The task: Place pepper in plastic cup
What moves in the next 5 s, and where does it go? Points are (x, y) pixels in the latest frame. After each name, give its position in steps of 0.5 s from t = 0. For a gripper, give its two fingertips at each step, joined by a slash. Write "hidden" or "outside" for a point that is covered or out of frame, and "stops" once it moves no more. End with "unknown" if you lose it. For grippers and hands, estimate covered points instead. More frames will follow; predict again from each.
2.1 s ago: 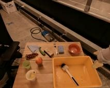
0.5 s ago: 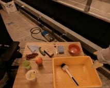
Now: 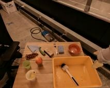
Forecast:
robot's right gripper: (93, 67)/(94, 54) (93, 67)/(94, 53) (82, 62)/(82, 48) (69, 59)/(66, 45) (69, 59)/(67, 45) (70, 54)/(67, 41) (59, 50)/(56, 39) (49, 49)/(45, 39) (49, 49)/(46, 39) (46, 49)/(43, 40) (43, 50)/(42, 41)

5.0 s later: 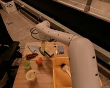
green chili pepper: (42, 52) (42, 52) (42, 52) (42, 52) (42, 52) (42, 52) (42, 52) (42, 52) (42, 51) (43, 50) (43, 48)
robot's right gripper: (43, 50)/(42, 41) (41, 49)/(43, 41) (40, 49)/(44, 42) (37, 49)/(42, 42) (37, 50)/(42, 43) (37, 50)/(42, 44) (37, 51)/(43, 46) (38, 52)/(43, 47) (40, 51)/(42, 48) (41, 50)/(42, 49) (41, 47)/(42, 46)

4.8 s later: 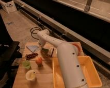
green chili pepper: (43, 50) (43, 45) (40, 45) (37, 47) (35, 49) (27, 53) (18, 59) (15, 62) (18, 62) (19, 61) (19, 61)
robot's right gripper: (41, 49)/(42, 48) (40, 44)/(41, 43) (38, 46)/(38, 44) (34, 49)/(34, 48) (34, 49)/(34, 48) (25, 54)/(25, 52) (15, 61)/(15, 60) (13, 63)/(13, 61) (16, 63)/(16, 61) (17, 61)/(17, 59) (17, 61)/(17, 59)

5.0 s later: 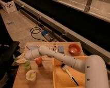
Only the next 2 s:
green chili pepper: (19, 61) (21, 62) (22, 63) (23, 63) (23, 64)
robot's right gripper: (17, 61)/(17, 59) (18, 61)/(19, 60) (19, 63)/(20, 60) (19, 67)/(22, 57) (19, 67)/(22, 57)

